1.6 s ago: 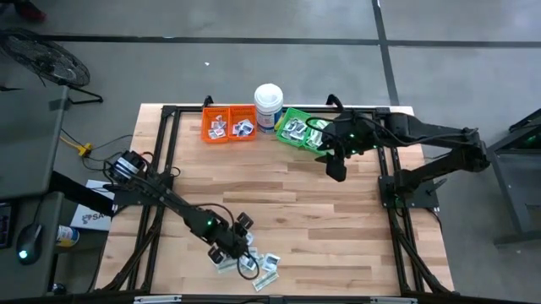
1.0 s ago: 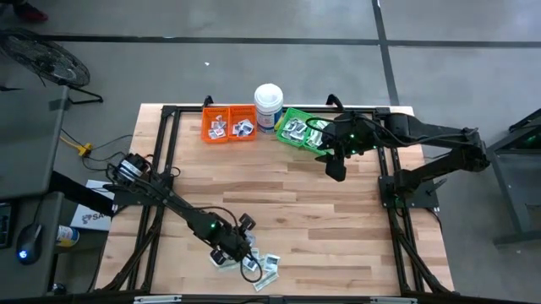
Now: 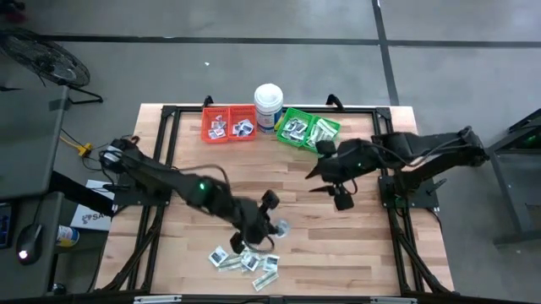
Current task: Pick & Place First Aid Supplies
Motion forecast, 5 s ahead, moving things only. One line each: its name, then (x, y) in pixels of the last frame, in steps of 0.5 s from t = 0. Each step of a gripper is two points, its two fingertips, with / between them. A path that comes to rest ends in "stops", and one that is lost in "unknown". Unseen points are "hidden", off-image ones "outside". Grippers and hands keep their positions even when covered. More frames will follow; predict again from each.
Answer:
square wipe packet: (281, 228) (290, 219) (298, 212) (299, 211) (300, 211) (302, 193) (307, 145) (300, 130) (297, 128) stops
robot's left gripper: (276, 231)/(276, 231) (289, 222)/(289, 222) (292, 216)/(292, 216) (293, 215)/(293, 215) (295, 211)/(295, 211) (279, 175)/(275, 188) (242, 175)/(239, 188) (234, 186)/(233, 199) (229, 183)/(228, 196) (222, 176)/(221, 190) (226, 192)/(223, 204)
robot's right gripper: (311, 191)/(307, 179) (303, 205)/(299, 193) (303, 214)/(298, 202) (297, 217)/(293, 207) (298, 214)/(298, 213) (301, 193)/(301, 193) (309, 153)/(309, 153) (299, 136)/(299, 136) (296, 127)/(296, 127) (296, 127)/(298, 126) (299, 132)/(302, 130)

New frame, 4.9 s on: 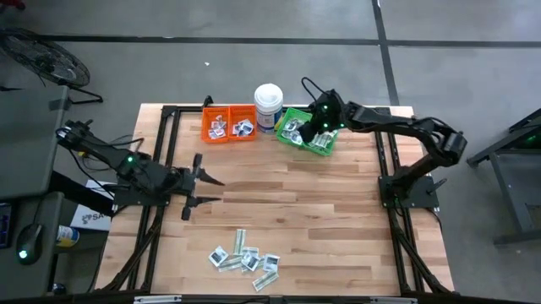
square wipe packet: (218, 256) (218, 256) (218, 256) (218, 256) (218, 256) (219, 257) (220, 258) (225, 249) (240, 225) (255, 200) (266, 183)
robot's left gripper: (224, 184)/(222, 197) (221, 226)/(216, 237) (209, 251)/(205, 261) (222, 250)/(219, 262) (216, 252)/(210, 261) (217, 254)/(210, 263) (217, 252)/(211, 259) (214, 255)/(213, 256) (216, 236)/(216, 236) (249, 207)/(249, 207) (268, 179)/(268, 179)
robot's right gripper: (296, 130)/(300, 128) (312, 145)/(314, 141) (317, 162)/(318, 157) (317, 166)/(318, 160) (317, 167)/(319, 161) (317, 167)/(319, 161) (317, 167)/(319, 161) (317, 167)/(319, 161) (311, 179)/(312, 174) (287, 186)/(288, 182) (277, 184)/(278, 180)

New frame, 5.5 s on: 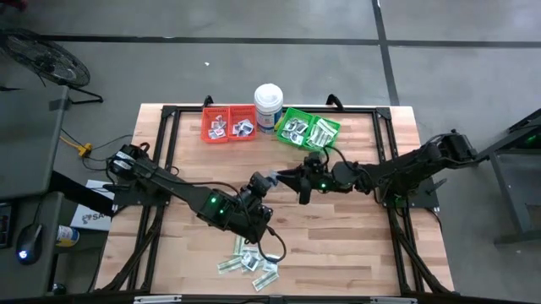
square wipe packet: (272, 178) (273, 178) (274, 178) (279, 175) (294, 155) (301, 139) (296, 132) stops
robot's left gripper: (270, 177)/(270, 177) (270, 177)/(270, 177) (272, 178)/(272, 178) (274, 181)/(272, 183) (245, 176)/(243, 182) (225, 175)/(227, 181) (236, 200)/(236, 207) (236, 202)/(236, 209) (231, 219)/(229, 226) (235, 231)/(231, 239) (243, 231)/(238, 243)
robot's right gripper: (276, 177)/(277, 174) (276, 177)/(276, 175) (276, 178)/(276, 178) (276, 177)/(276, 177) (295, 153)/(295, 153) (303, 137)/(303, 137) (297, 127)/(297, 127) (297, 124)/(298, 123) (303, 120)/(306, 116) (319, 140)/(321, 133) (318, 151)/(321, 145)

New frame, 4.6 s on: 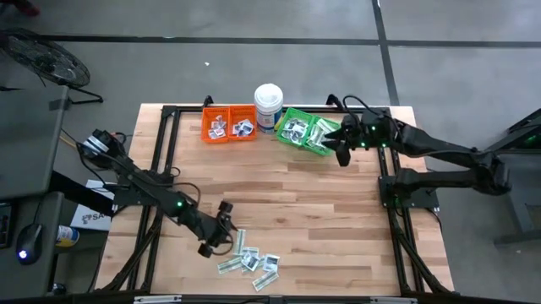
wrapped bandage strip: (239, 241) (239, 241) (239, 241) (239, 241) (244, 228) (255, 203) (265, 182) (268, 179) stops
robot's left gripper: (237, 231)/(233, 241) (242, 229)/(238, 241) (241, 228)/(239, 238) (239, 230)/(238, 235) (241, 230)/(241, 230) (256, 197)/(256, 197) (262, 176)/(262, 176) (265, 171)/(265, 171) (266, 172)/(266, 172) (267, 173)/(267, 173) (268, 176)/(269, 179)
robot's right gripper: (321, 142)/(323, 136) (318, 152)/(321, 146) (317, 156)/(320, 150) (317, 162)/(319, 156) (316, 176)/(318, 169) (293, 193)/(295, 186) (274, 194)/(277, 187) (270, 187)/(273, 180) (269, 186)/(271, 179) (269, 182)/(270, 180) (269, 183)/(269, 183)

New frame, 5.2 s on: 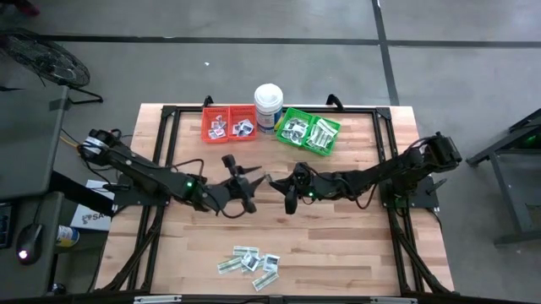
wrapped bandage strip: (270, 180) (304, 163) (325, 141) (321, 132) stops
robot's left gripper: (262, 167)/(266, 175) (240, 159)/(244, 171) (240, 166)/(244, 178) (243, 168)/(247, 180) (244, 171)/(248, 183) (244, 171)/(248, 183) (247, 189)/(248, 201) (243, 216)/(241, 228) (239, 243)/(235, 254) (238, 240)/(236, 250) (236, 238)/(236, 240)
robot's right gripper: (270, 184)/(270, 184) (298, 164)/(298, 164) (328, 145)/(328, 145) (322, 140)/(322, 140) (321, 143)/(321, 143) (319, 143)/(322, 142) (323, 131)/(329, 128) (336, 132)/(341, 128) (340, 141)/(344, 136) stops

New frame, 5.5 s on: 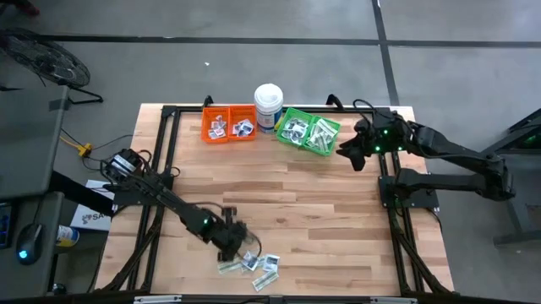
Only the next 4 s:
wrapped bandage strip: (245, 238) (255, 212) (268, 199) (273, 193) (274, 193) (274, 194) (282, 184) (319, 142) (323, 133)
robot's left gripper: (239, 234)/(239, 234) (253, 212)/(253, 212) (262, 198)/(262, 198) (266, 192)/(266, 192) (266, 194)/(266, 194) (266, 194)/(266, 194) (263, 189)/(265, 196) (247, 178)/(250, 188) (245, 178)/(249, 187)
robot's right gripper: (336, 151)/(339, 146) (318, 167)/(320, 161) (298, 185)/(300, 178) (280, 199)/(282, 192) (278, 197)/(279, 193) (279, 197)/(279, 197) (283, 191)/(283, 191) (324, 145)/(324, 145) (331, 126)/(331, 126)

